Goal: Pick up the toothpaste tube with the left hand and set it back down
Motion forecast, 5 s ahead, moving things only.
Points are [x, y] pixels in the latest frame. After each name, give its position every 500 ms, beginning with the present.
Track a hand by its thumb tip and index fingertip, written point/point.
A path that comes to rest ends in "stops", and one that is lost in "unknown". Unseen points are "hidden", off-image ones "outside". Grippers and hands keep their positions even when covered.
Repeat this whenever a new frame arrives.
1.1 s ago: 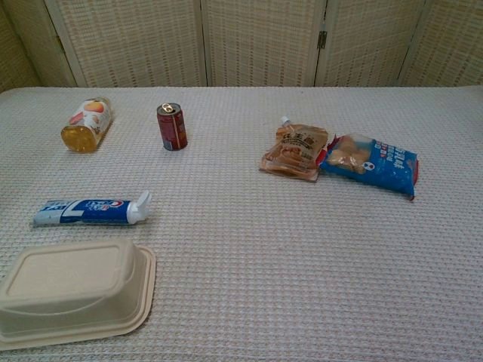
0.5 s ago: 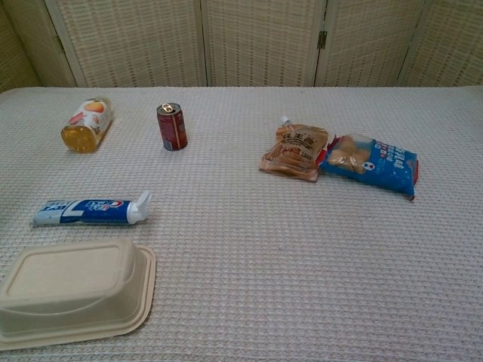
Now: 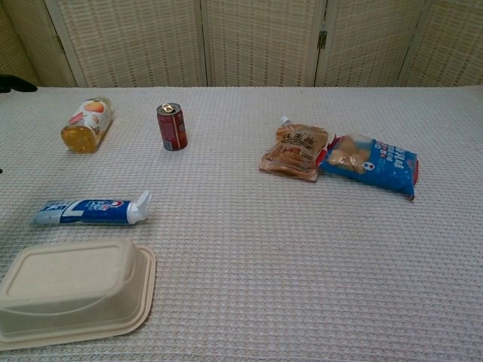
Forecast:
blue and white toothpaste tube: [92, 212] [92, 212] [92, 212] [94, 210] [96, 207] [95, 203] [102, 195] [145, 160] [201, 141] [212, 147] [199, 140]
left robot hand: [1, 171]/[36, 89] [62, 206]/[105, 136] [75, 221]/[114, 156] [82, 221]/[114, 171] [90, 215]/[109, 187] [91, 211]/[102, 192] [100, 203]/[105, 186] [142, 168]/[147, 148] [195, 152]/[200, 128] [205, 158]/[208, 135] [194, 151]/[197, 127]
right robot hand: outside outside outside outside outside outside outside outside [366, 139]/[305, 78] [321, 149]/[267, 94] [324, 155]/[274, 106]

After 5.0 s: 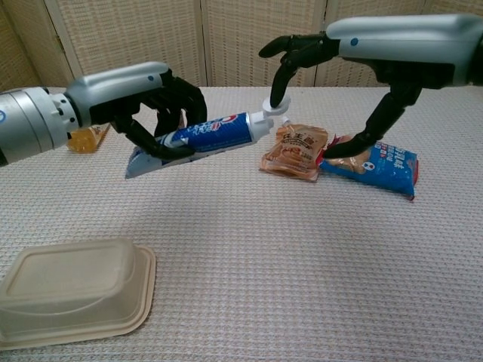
blue and white toothpaste tube: [199, 140] [198, 127] [217, 124] [227, 116] [226, 109] [222, 107] [220, 99] [215, 114] [177, 157] [150, 181] [146, 189]
left robot hand: [194, 151]/[197, 127] [190, 140]/[192, 113] [206, 139]/[207, 111] [218, 132]/[217, 103] [218, 127]/[216, 97] [216, 124]/[213, 93] [215, 115]/[212, 84] [210, 128]/[208, 99] [177, 165]/[178, 142] [139, 181]/[155, 138] [53, 156]/[74, 92]
right robot hand: [324, 155]/[274, 106] [325, 144]/[280, 92] [291, 71]/[268, 20] [246, 5]/[229, 21] [241, 0]/[219, 18] [232, 0]/[211, 11] [237, 0]/[213, 0] [245, 0]/[219, 0] outside outside outside

